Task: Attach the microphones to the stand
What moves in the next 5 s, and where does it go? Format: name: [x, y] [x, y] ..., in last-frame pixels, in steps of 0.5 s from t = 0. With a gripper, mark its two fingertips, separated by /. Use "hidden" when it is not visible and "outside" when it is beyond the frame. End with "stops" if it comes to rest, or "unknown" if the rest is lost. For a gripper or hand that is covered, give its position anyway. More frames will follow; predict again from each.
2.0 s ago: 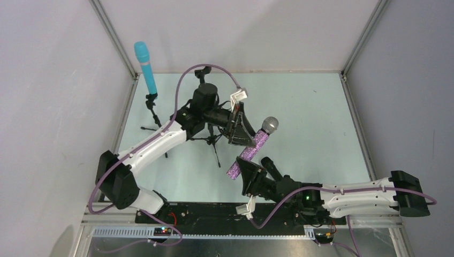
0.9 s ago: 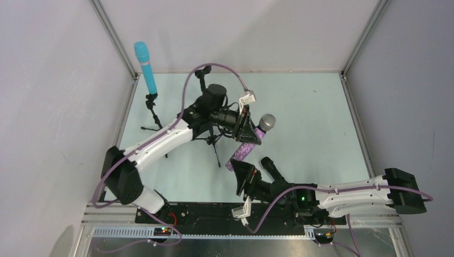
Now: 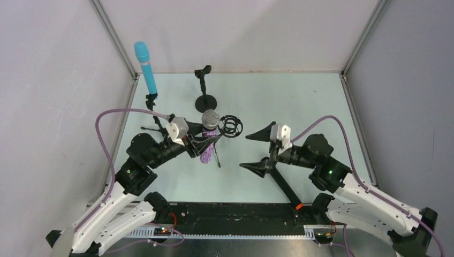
purple glitter microphone: [209, 135] [222, 140] [234, 145] [235, 144] [235, 144] [247, 133] [248, 122] [249, 111] [250, 100] [246, 102] [243, 105]
robot's left gripper: [213, 126]/[218, 135] [230, 133]/[233, 142] [241, 137]/[243, 147] [243, 136]/[245, 146] [240, 126]/[246, 149] [222, 128]/[233, 148] [219, 145]/[232, 159] [206, 153]/[223, 162] stops
robot's right gripper: [240, 164]/[245, 138] [241, 162]/[240, 142] [232, 162]/[230, 147] [227, 158]/[227, 149] [227, 157]/[227, 148] [237, 146]/[239, 137] [243, 141]/[246, 132] [240, 128]/[244, 120] [238, 106]/[243, 100] [233, 106]/[237, 99] [232, 109]/[236, 102]

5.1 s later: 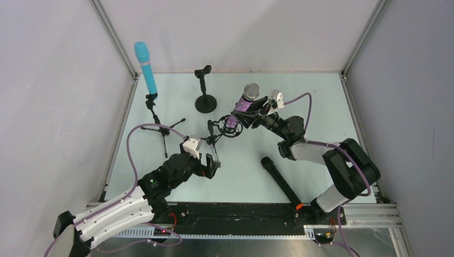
purple glitter microphone: [243, 106] [240, 108] [238, 110] [234, 115] [231, 121] [231, 122] [231, 124] [231, 124] [231, 124] [231, 126] [234, 127]
robot's left gripper: [202, 154]/[220, 162] [202, 154]/[220, 162] [202, 154]/[220, 162] [202, 154]/[219, 161] [198, 152]/[216, 156] [190, 151]/[208, 149] [187, 148]/[207, 151] [197, 138]/[216, 148] [201, 128]/[218, 137] [210, 127]/[217, 131] [217, 124]/[220, 126]
robot's right gripper: [232, 110]/[236, 103] [231, 113]/[235, 105] [228, 116]/[232, 109] [225, 122]/[230, 112] [223, 124]/[232, 106] [229, 130]/[238, 112] [239, 135]/[250, 117] [249, 145]/[261, 128] [253, 149]/[265, 133] stops

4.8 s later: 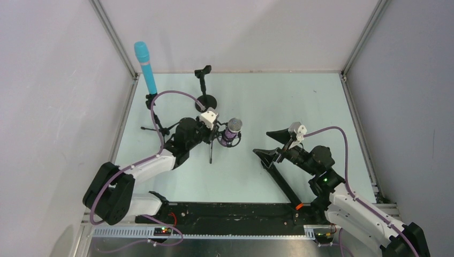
purple glitter microphone: [231, 131] [240, 119] [256, 108] [281, 101] [305, 103] [315, 107] [319, 106] [325, 98] [321, 89] stops
black tripod stand with ring mount: [219, 137] [230, 127] [246, 117] [272, 111] [295, 112] [303, 114] [305, 113] [307, 110] [305, 106] stops
robot's left gripper: [215, 126]/[218, 127] [225, 121]/[227, 123] [242, 104]/[244, 106] [269, 96]/[272, 98] [296, 98]/[299, 99] [301, 103]/[304, 105] [301, 102]/[308, 106] [300, 96]/[314, 104] [293, 103]/[308, 113] [281, 109]/[295, 122] [238, 114]/[253, 119]
robot's right gripper: [254, 149]/[266, 133] [257, 150]/[270, 134] [264, 152]/[278, 136] [271, 152]/[285, 135] [280, 157]/[292, 136] [279, 158]/[292, 137] [279, 157]/[292, 137] [280, 157]/[293, 137] [280, 157]/[292, 137] [278, 156]/[290, 137] [267, 153]/[278, 136]

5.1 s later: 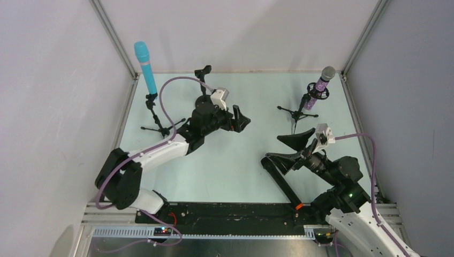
black round-base stand with clip: [205, 92] [205, 92] [205, 92] [205, 92] [205, 92] [205, 92] [212, 102] [223, 118] [229, 136] [233, 149] [233, 149]
robot's left gripper: [234, 115]/[250, 120] [210, 107]/[230, 112] [194, 70]/[218, 75] [201, 66]/[222, 69] [191, 65]/[211, 69] [198, 71]/[211, 77] [203, 73]/[212, 78] [217, 92]/[225, 99] [228, 119]/[236, 127] [228, 123]/[240, 134] [227, 115]/[243, 132]
robot's right gripper: [266, 152]/[277, 136] [268, 142]/[280, 131] [261, 142]/[275, 136] [258, 143]/[272, 139] [259, 143]/[273, 140] [261, 142]/[275, 139] [261, 141]/[276, 138] [263, 140]/[278, 137] [263, 141]/[278, 138] [263, 143]/[278, 139] [257, 147]/[270, 141]

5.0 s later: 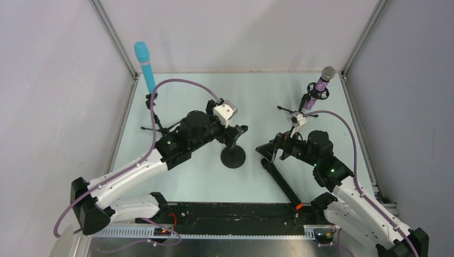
black microphone with orange end: [281, 182] [281, 182] [281, 182] [281, 182] [281, 182] [282, 182] [279, 174] [277, 169] [277, 169] [276, 169] [274, 164]
robot's left gripper: [227, 114]/[243, 131] [207, 108]/[228, 121] [203, 122]/[223, 135] [215, 132]/[231, 147] [216, 133]/[232, 148] [216, 132]/[232, 147] [214, 129]/[231, 144] [214, 127]/[231, 142] [213, 127]/[230, 142] [211, 128]/[228, 142] [210, 131]/[227, 144]
robot's right gripper: [256, 148]/[269, 142] [248, 152]/[259, 144] [245, 148]/[256, 140] [253, 146]/[266, 138] [262, 162]/[280, 156] [265, 169]/[280, 163] [268, 157]/[276, 156] [264, 155]/[282, 151] [265, 163]/[281, 157] [269, 164]/[277, 162] [268, 161]/[275, 159]

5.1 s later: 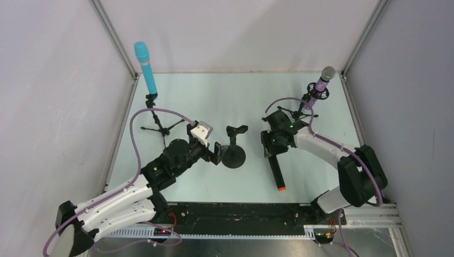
black microphone with orange end: [274, 163] [279, 139] [293, 122] [292, 123] [288, 124] [280, 124] [273, 123] [271, 114] [265, 114] [261, 114] [258, 115]
robot's left gripper: [210, 133]/[227, 145] [210, 139]/[228, 150] [210, 139]/[227, 150] [210, 138]/[226, 154] [219, 135]/[230, 155] [221, 118]/[231, 139] [228, 114]/[234, 137] [230, 115]/[235, 138] [231, 119]/[237, 141] stops
robot's right gripper: [266, 155]/[273, 154] [268, 127]/[275, 124] [285, 118]/[293, 114] [285, 118]/[292, 114] [283, 119]/[290, 114] [276, 121]/[283, 116] [265, 120]/[272, 114] [264, 112]/[269, 106] [257, 112]/[261, 105] [252, 116]/[256, 107] [251, 116]/[255, 107]

